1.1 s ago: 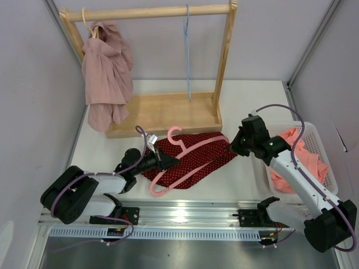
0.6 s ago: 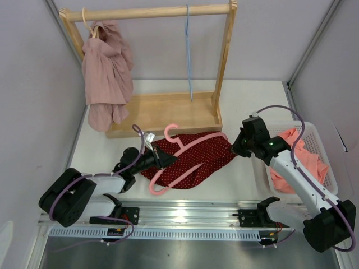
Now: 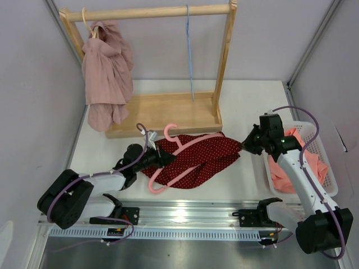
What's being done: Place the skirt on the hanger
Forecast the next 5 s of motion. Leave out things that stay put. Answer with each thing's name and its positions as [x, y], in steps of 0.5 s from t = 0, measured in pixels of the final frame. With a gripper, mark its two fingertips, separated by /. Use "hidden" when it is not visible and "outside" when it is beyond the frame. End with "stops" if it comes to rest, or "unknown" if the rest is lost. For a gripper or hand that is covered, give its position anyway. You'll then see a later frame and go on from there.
pink plastic hanger: [181, 157] [182, 157] [182, 157] [182, 157] [182, 158] [182, 157] [183, 154] [185, 149] [185, 146] [183, 142] [182, 139]
robot's left gripper: [175, 156]/[175, 156] [177, 158]/[177, 158] [176, 159]/[176, 159] [176, 159]/[176, 159] [176, 159]/[176, 159] [176, 158]/[176, 158] [178, 154]/[178, 154] [178, 148]/[178, 148] [179, 145]/[179, 145] [179, 141]/[179, 141] [180, 137]/[180, 137]
robot's right gripper: [240, 146]/[240, 146] [240, 150]/[243, 152] [211, 157]/[221, 158] [175, 174]/[184, 169] [169, 178]/[177, 173] [174, 171]/[174, 171] [176, 168]/[176, 168] [181, 175]/[182, 175] [190, 191]/[190, 191] [193, 198]/[193, 197] [184, 200]/[194, 190]

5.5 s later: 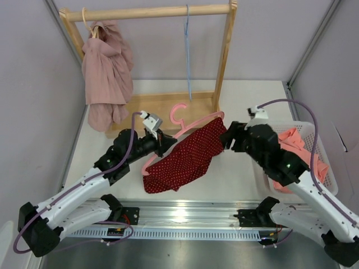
red polka-dot skirt: [186, 158] [187, 150] [163, 152] [155, 139] [157, 112] [156, 90] [145, 78] [143, 79] [144, 81] [140, 83] [134, 85]
pink plastic hanger: [181, 136] [178, 130] [157, 129] [148, 115] [147, 89] [143, 66] [134, 54] [131, 54] [132, 55] [129, 56] [125, 57]
robot's left gripper: [176, 139]/[176, 139] [169, 132]/[169, 132] [152, 132]/[152, 132] [145, 119]/[145, 119] [146, 87]/[146, 87] [144, 60]/[144, 60] [132, 50]/[132, 50] [130, 50]/[130, 50] [132, 52]/[132, 52] [123, 55]/[138, 54] [131, 75]/[147, 77]
robot's right gripper: [219, 136]/[233, 136] [227, 125]/[237, 127] [228, 115]/[238, 117] stops

